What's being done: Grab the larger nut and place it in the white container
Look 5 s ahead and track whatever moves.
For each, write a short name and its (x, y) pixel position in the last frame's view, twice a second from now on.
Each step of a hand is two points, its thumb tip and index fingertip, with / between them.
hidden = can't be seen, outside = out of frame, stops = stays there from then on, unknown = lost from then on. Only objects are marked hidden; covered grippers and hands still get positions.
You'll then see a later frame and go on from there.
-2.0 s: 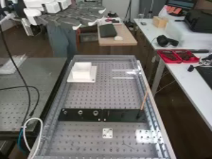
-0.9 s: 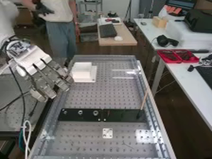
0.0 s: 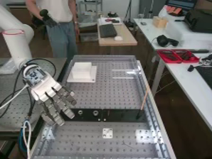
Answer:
five-fingered robot hand: (69, 102) (74, 108) (77, 112) (77, 112) (78, 112) (78, 112) (79, 112) (79, 112) (79, 111) (80, 107) (91, 83)
human hand, black glove on the left: (54, 22)/(58, 25) (56, 24)/(59, 26) (57, 25)/(61, 28) (58, 25)/(61, 28) (58, 26)/(61, 28) (58, 26)/(62, 29) (58, 26)/(61, 29) (59, 27)/(61, 30) (58, 27)/(61, 30) (59, 24)/(62, 26) (61, 14)/(65, 16)

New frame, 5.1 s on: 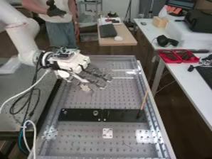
five-fingered robot hand: (95, 75) (99, 58) (99, 55) (97, 50) (91, 52) (85, 57) (81, 63) (88, 42) (95, 30) (99, 30) (99, 31)
human hand, black glove on the left: (62, 12)/(66, 13) (63, 9)/(67, 10) (62, 8)/(67, 9) (61, 8)/(65, 9) (58, 11)/(62, 12) (57, 12)/(61, 14) (56, 12)/(60, 14) outside outside outside outside
human hand, bare on the right: (76, 34)/(78, 37) (75, 31)/(76, 34) (74, 28)/(75, 32) (74, 26)/(76, 29) (74, 29)/(76, 32) (75, 31)/(76, 34) (75, 32)/(77, 35) (90, 26)/(94, 29) outside outside outside

